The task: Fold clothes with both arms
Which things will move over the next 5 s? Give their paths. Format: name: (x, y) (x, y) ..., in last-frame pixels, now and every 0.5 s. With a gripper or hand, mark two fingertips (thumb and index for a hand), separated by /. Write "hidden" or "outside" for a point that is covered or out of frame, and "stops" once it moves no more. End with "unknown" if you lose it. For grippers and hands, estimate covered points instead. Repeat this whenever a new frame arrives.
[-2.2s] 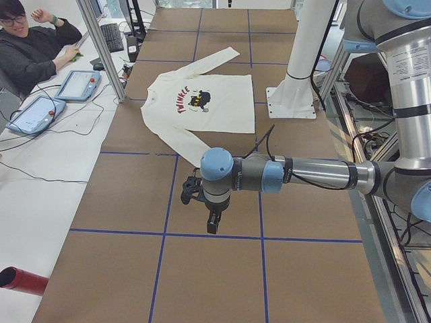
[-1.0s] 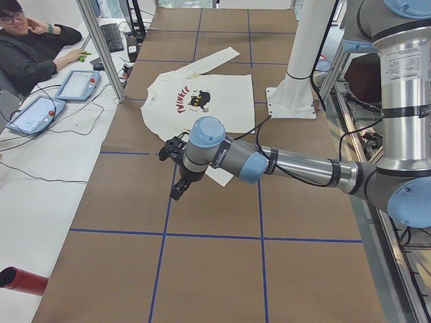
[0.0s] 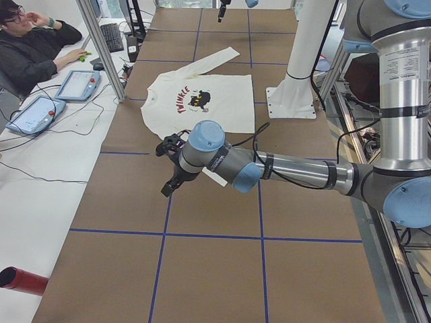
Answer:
hand on the left: (31, 26)/(26, 17) (62, 47)/(58, 50) (66, 53)/(66, 59) (67, 57)/(70, 65) stops
hand on the right: (81, 50)/(88, 53) (74, 49)/(82, 54) (72, 48)/(80, 52) (71, 46)/(78, 49) stops
robot's right gripper: (219, 24)/(219, 19) (224, 43)/(225, 40) (226, 48)/(227, 45) (226, 49)/(227, 46) (228, 50)/(228, 47) (228, 49)/(228, 49) (227, 47)/(227, 47) (212, 52)/(212, 52) (192, 47)/(192, 47) (175, 61)/(175, 61) (176, 91)/(177, 91)

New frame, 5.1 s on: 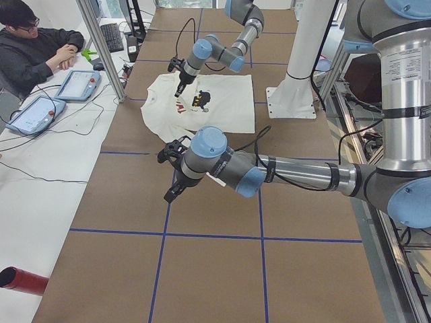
robot's left gripper: (170, 199)/(187, 182) (170, 200)/(187, 183) (169, 198)/(186, 181) (168, 183)/(186, 169) (185, 180)/(199, 165) (210, 175)/(219, 160) (224, 174)/(232, 161) (230, 175)/(237, 165) (232, 176)/(238, 167) stops
robot's right gripper: (176, 96)/(176, 96) (175, 103)/(176, 101) (172, 98)/(178, 89) (176, 73)/(181, 64) (187, 47)/(188, 39) (198, 31)/(196, 24) (207, 24)/(205, 18) stops

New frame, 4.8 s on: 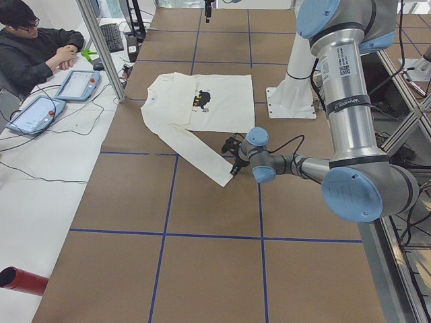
cream long-sleeve shirt with cat print: (196, 112) (196, 112) (196, 112) (196, 111) (196, 111) (195, 109) (196, 106) (196, 104) stops
hand on the left: (67, 59)/(71, 66) (67, 59)/(71, 66) (67, 59)/(71, 66) (67, 59)/(71, 66) (67, 59)/(71, 66) (67, 59)/(71, 66) (67, 59)/(70, 66) (67, 59)/(70, 67) (67, 59)/(71, 66) (55, 45)/(56, 48) (43, 31)/(41, 30)
hand on the right: (69, 46)/(76, 48) (69, 46)/(76, 48) (69, 46)/(76, 49) (69, 47)/(76, 50) (69, 47)/(76, 50) (69, 49)/(76, 52) (69, 50)/(76, 53) (69, 50)/(77, 54) (69, 48)/(77, 53) (70, 51)/(77, 55) (71, 54)/(77, 57)
robot's left gripper: (232, 174)/(235, 169) (232, 175)/(237, 167) (233, 175)/(237, 168) (233, 172)/(233, 172) (228, 162)/(228, 162) (200, 133)/(200, 133) (181, 95)/(181, 95) (171, 71)/(171, 71) (181, 66)/(181, 66) (185, 67)/(189, 61) (185, 74)/(193, 64)
robot's right gripper: (208, 24)/(207, 17) (208, 24)/(207, 17) (208, 24)/(207, 17) (208, 24)/(207, 17) (208, 24)/(207, 17) (207, 23)/(206, 17) (207, 23)/(207, 17) (207, 23)/(207, 16) (207, 22)/(206, 16) (206, 22)/(206, 16) (199, 26)/(197, 20)

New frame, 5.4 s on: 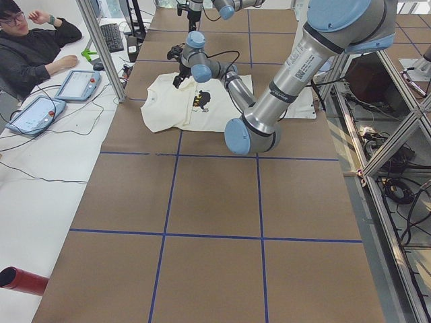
hand on the left: (34, 20)/(29, 16) (32, 24)/(27, 17) (31, 28)/(25, 18) (30, 28)/(24, 18) (30, 28)/(24, 18) (30, 28)/(24, 18) (30, 28)/(24, 18) (30, 28)/(24, 18) (30, 28)/(24, 19) (30, 28)/(24, 18) (28, 24)/(20, 16)
robot's left gripper: (177, 87)/(188, 78) (165, 107)/(178, 98) (165, 114)/(178, 104) (165, 115)/(179, 105) (165, 115)/(179, 105) (166, 116)/(179, 105) (166, 116)/(179, 106) (166, 114)/(180, 104) stops
robot's right gripper: (192, 42)/(191, 35) (182, 67)/(182, 58) (179, 83)/(180, 74) (179, 89)/(180, 83) (181, 90)/(182, 85) (181, 90)/(182, 85) (181, 89)/(182, 88) (179, 83)/(179, 83) (177, 76)/(177, 75) (176, 73)/(176, 73) (175, 74)/(175, 66)

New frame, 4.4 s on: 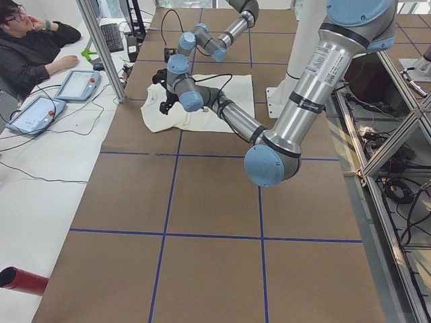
hand on the left: (30, 28)/(24, 19) (28, 24)/(21, 16) stops
robot's left gripper: (166, 114)/(180, 103) (167, 113)/(180, 102) (179, 111)/(189, 99) (211, 109)/(215, 93) (236, 117)/(236, 105) (250, 130)/(249, 120) (251, 133)/(250, 125) (251, 133)/(251, 126) (251, 133)/(251, 128) (252, 135)/(251, 129) (252, 132)/(252, 132)
robot's right gripper: (176, 73)/(176, 73) (175, 75)/(174, 68) (188, 62)/(189, 54) (212, 56)/(215, 53) (233, 62)/(237, 60) (238, 65)/(243, 63) stops

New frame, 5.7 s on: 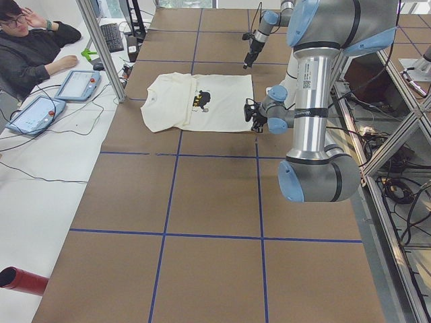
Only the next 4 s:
cream long-sleeve shirt with cat print: (197, 103) (197, 103) (197, 103) (197, 103) (197, 102) (197, 101) (210, 99) (212, 100) (206, 102)
robot's left gripper: (252, 130)/(252, 130) (250, 127)/(250, 127) (249, 128)/(249, 127) (249, 128)/(249, 127) (249, 128)/(249, 127) (250, 125)/(249, 125) (264, 102)/(264, 102) (261, 92)/(261, 92) (220, 94)/(220, 93)
robot's right gripper: (244, 69)/(248, 67) (248, 72)/(252, 69) (248, 75)/(252, 73) (248, 78)/(251, 76) (248, 77)/(249, 76) (249, 74)/(249, 74) (255, 53)/(255, 53) (251, 41)/(251, 41) (224, 39)/(224, 39)

